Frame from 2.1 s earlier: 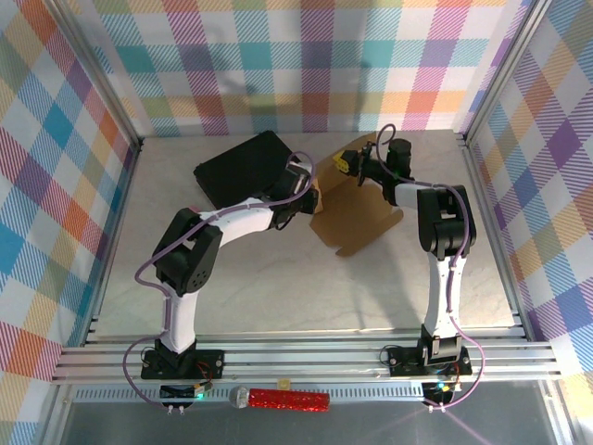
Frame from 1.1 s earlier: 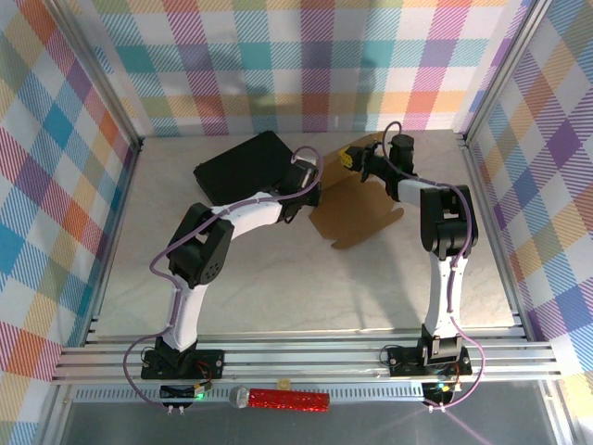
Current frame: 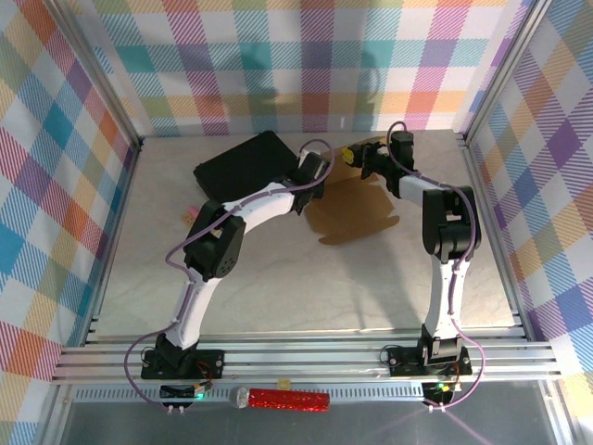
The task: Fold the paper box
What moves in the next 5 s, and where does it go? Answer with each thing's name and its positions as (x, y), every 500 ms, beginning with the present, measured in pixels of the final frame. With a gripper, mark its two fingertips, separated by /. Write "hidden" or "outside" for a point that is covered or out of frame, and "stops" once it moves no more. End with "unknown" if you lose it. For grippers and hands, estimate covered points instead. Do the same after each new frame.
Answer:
brown cardboard box: (350, 192) (348, 192) (343, 195) (338, 200) (338, 206) (338, 213) (334, 217) (330, 220) stops
robot's left gripper: (306, 180)/(306, 180) (302, 182)/(304, 182) (301, 183)/(302, 183) (292, 189)/(294, 189) (295, 206)/(296, 206) (294, 214)/(295, 214) (285, 212)/(286, 212) (283, 209)/(284, 209) stops
robot's right gripper: (341, 153)/(341, 153) (339, 155)/(339, 155) (339, 156)/(339, 156) (345, 142)/(346, 163) (390, 137)/(401, 155) (390, 168)/(406, 182) (384, 167)/(391, 179) (364, 156)/(370, 165) (360, 164)/(366, 174) (352, 171)/(359, 182) (352, 176)/(353, 178)

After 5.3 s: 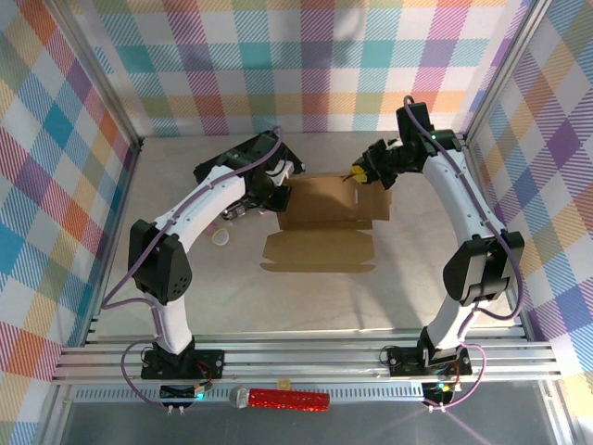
brown cardboard box: (328, 222) (326, 220) (328, 211) (329, 202) (331, 201) (334, 210) (335, 204) (334, 203) (332, 203) (329, 205) (326, 207)
robot's left gripper: (282, 207)/(283, 208) (278, 205)/(279, 205) (278, 202)/(279, 202) (277, 197)/(278, 197) (279, 191)/(281, 191) (283, 193)/(285, 193) (282, 190)/(283, 191) (281, 190)/(282, 190) (279, 190)/(280, 190) stops
robot's right gripper: (351, 173)/(353, 175) (395, 199)/(399, 209) (381, 212)/(382, 224) (370, 199)/(372, 211) (371, 198)/(373, 211) (362, 189)/(365, 199) (388, 168)/(392, 179) (383, 206)/(386, 214) (368, 194)/(371, 202) (359, 195)/(359, 195) (353, 200)/(353, 200)

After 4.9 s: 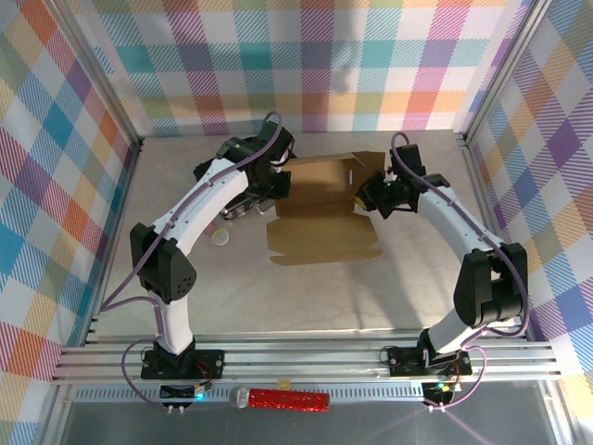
brown cardboard box: (326, 208) (325, 204) (329, 198) (323, 198) (319, 200) (316, 203) (314, 203) (314, 201) (314, 201) (317, 204) (321, 194)
robot's right gripper: (355, 200)/(355, 200) (351, 199)/(351, 199) (361, 177)/(368, 185) (378, 170)/(391, 174) (371, 174)/(378, 175) (367, 178)/(368, 178) (352, 184)/(352, 183) (347, 180)/(347, 180) (336, 180)/(342, 177) (339, 146)/(353, 148) (401, 147)/(405, 153)

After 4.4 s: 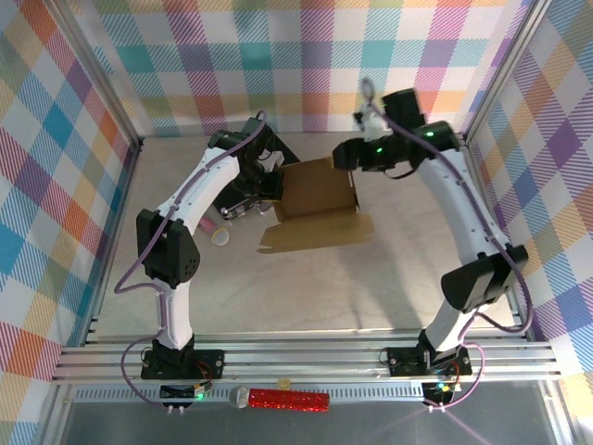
brown cardboard box: (316, 206) (320, 196) (320, 194) (316, 197) (313, 198) (313, 199) (316, 198) stops
robot's right gripper: (333, 163)/(350, 163) (397, 141)/(402, 148) (380, 158)/(381, 162) (360, 164)/(361, 168) (351, 168)/(355, 171) (343, 175)/(351, 176) (340, 178)/(353, 176) (340, 179)/(354, 175) (342, 176)/(351, 172) (348, 171)/(349, 171) (349, 171)/(349, 171)

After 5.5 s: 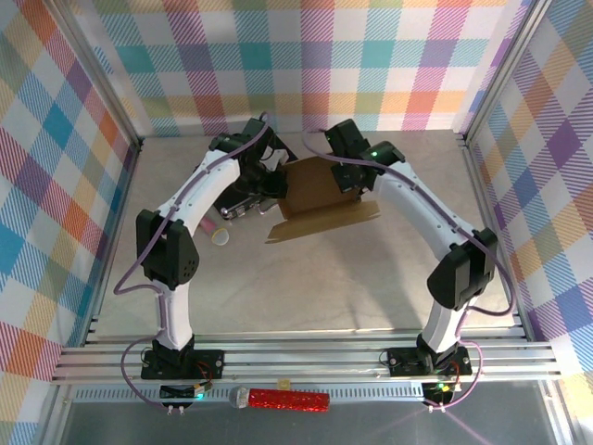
robot's left gripper: (284, 198)/(285, 198) (285, 200)/(286, 200) (285, 201)/(286, 201) (287, 200)/(288, 200) (286, 195)/(287, 195) (286, 193)/(287, 193) (285, 194)/(286, 194) (285, 193)/(286, 193) (285, 195)/(286, 195) (282, 190)/(283, 190) (275, 185)/(276, 185)
robot's right gripper: (353, 173)/(354, 173) (348, 175)/(356, 173) (342, 177)/(356, 173) (350, 174)/(358, 171) (357, 166)/(359, 166) (362, 163)/(363, 163) (357, 165)/(362, 164) (352, 174)/(363, 171) (361, 175)/(362, 175) (363, 174)/(364, 174) (357, 174)/(358, 174)

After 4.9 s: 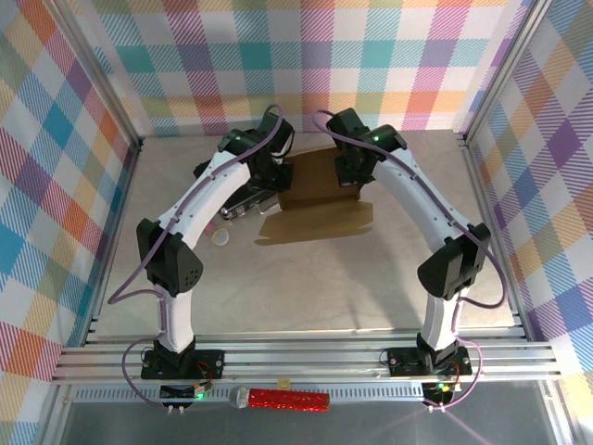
robot's left gripper: (277, 186)/(278, 186) (271, 185)/(272, 186) (265, 194)/(273, 193) (261, 192)/(272, 192) (259, 190)/(275, 190) (263, 188)/(278, 187) (265, 187)/(280, 186) (272, 183)/(281, 183) (272, 180)/(273, 180) (256, 184)/(274, 183) (266, 178)/(283, 176)
robot's right gripper: (358, 174)/(360, 174) (353, 177)/(354, 177) (350, 184)/(352, 184) (352, 182)/(353, 182) (358, 182)/(359, 181) (358, 182)/(360, 181) (357, 181)/(358, 181) (355, 182)/(356, 182) stops

